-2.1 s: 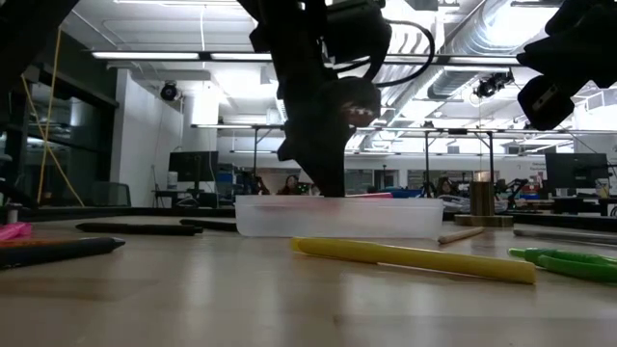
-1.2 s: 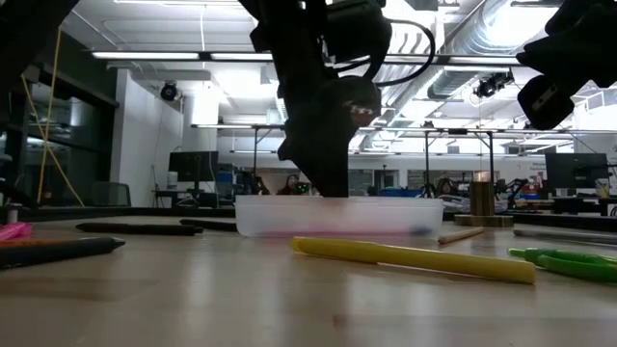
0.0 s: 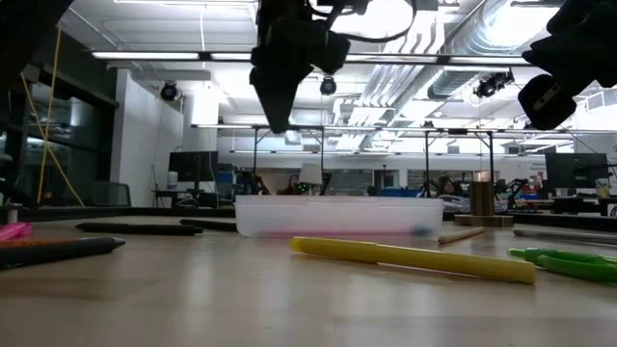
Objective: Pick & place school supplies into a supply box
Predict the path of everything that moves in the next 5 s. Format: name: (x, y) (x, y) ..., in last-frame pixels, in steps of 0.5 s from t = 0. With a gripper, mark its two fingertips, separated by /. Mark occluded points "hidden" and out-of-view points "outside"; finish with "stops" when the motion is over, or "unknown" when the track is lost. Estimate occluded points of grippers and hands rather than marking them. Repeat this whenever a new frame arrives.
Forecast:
robot's left gripper: (275, 132)/(280, 130) (258, 125)/(260, 124) (248, 120)/(250, 120) (204, 122)/(206, 119) (184, 129)/(186, 124) (173, 153)/(168, 150) (117, 155)/(120, 151) (95, 150)/(104, 149) (57, 142)/(72, 142) (48, 140)/(69, 139) (49, 141)/(70, 141)

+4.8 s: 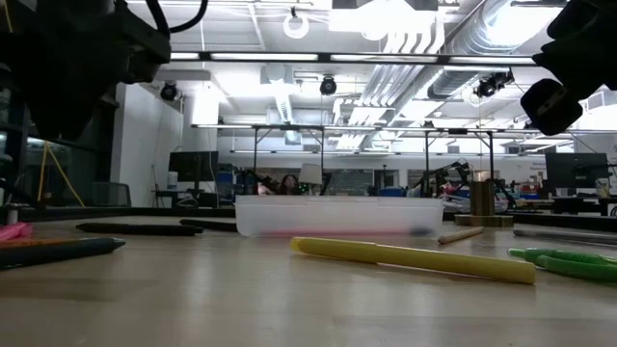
robot's left gripper: (54, 141)/(76, 141) (51, 132)/(73, 131) (46, 132)/(63, 129) (79, 134)/(104, 130) (87, 146)/(113, 137) (55, 155)/(83, 149) (68, 145)/(95, 134) (38, 161)/(68, 155) (24, 182)/(54, 179) outside/(13, 218) outside/(23, 227)
robot's right gripper: (541, 52)/(539, 54) (543, 51)/(541, 54) (549, 48)/(546, 51) (550, 47)/(548, 50) (555, 45)/(553, 47) (559, 43)/(557, 46) (559, 43)/(557, 46) (559, 43)/(557, 46) (560, 47)/(557, 50) stops

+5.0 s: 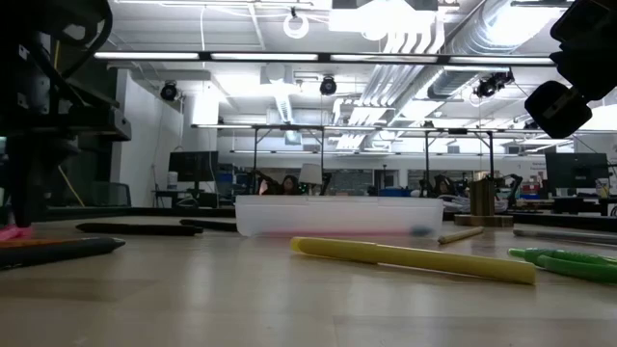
pink highlighter: (8, 232) (13, 231) (13, 231) (10, 231) (10, 231) (12, 222) (25, 115) (77, 11) (93, 8) hidden hidden
robot's left gripper: outside/(23, 227) outside/(8, 254) outside/(6, 254) outside outside outside/(3, 225) (17, 110)/(26, 109) (65, 6)/(72, 4) (85, 7)/(91, 4) outside outside

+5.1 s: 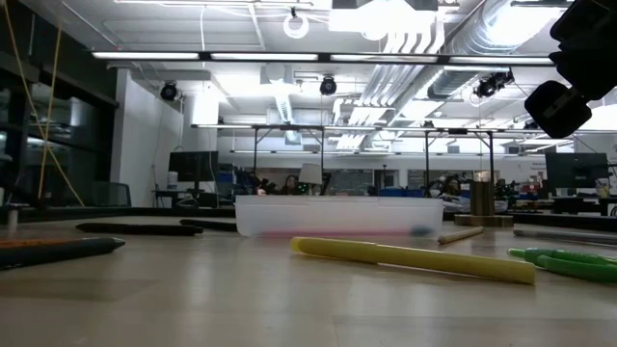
pink highlighter: hidden hidden hidden hidden (303, 36) (310, 54) (332, 83) (347, 114) (342, 138) (347, 175) (346, 189)
robot's left gripper: outside outside outside outside (306, 48)/(307, 42) (309, 63)/(311, 58) (332, 86)/(334, 82) (342, 119)/(343, 116) (338, 145)/(339, 143) (340, 181)/(341, 180) (341, 192)/(343, 191)

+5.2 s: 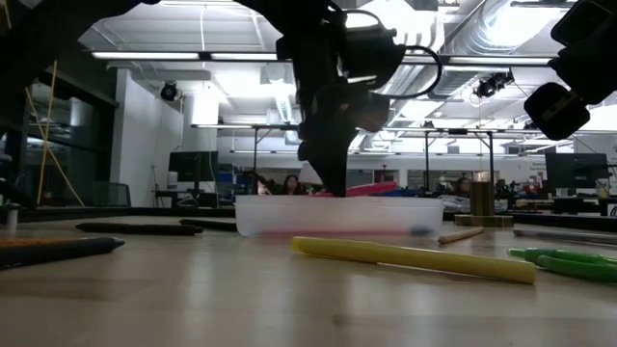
pink highlighter: (345, 194) (347, 195) (348, 196) (340, 227) stops
robot's left gripper: (339, 197)/(341, 196) (337, 202)/(338, 202) (343, 201)/(344, 201) (344, 201)/(348, 199) (339, 197)/(343, 194) (330, 171)/(333, 168) (323, 165)/(327, 161) (327, 139)/(331, 134) (335, 93)/(340, 86) (312, 55)/(317, 48) (284, 32)/(289, 23)
robot's right gripper: (559, 56)/(557, 59) (559, 56)/(557, 59) (559, 56)/(557, 59) (559, 56)/(557, 59) (559, 56)/(557, 59) (559, 56)/(557, 59) (559, 54)/(557, 57) (551, 55)/(549, 57) (526, 63)/(524, 65) stops

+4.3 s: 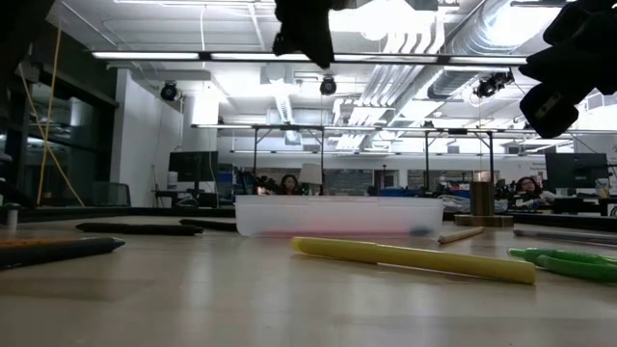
robot's left gripper: (326, 67)/(330, 60) (297, 38)/(302, 29) (258, 39)/(262, 30) (204, 79)/(211, 71) (152, 133)/(163, 127) (129, 145)/(140, 140) (130, 151)/(135, 147) (137, 165)/(135, 162) (136, 188)/(129, 187) (157, 190)/(151, 187) (162, 196)/(146, 192)

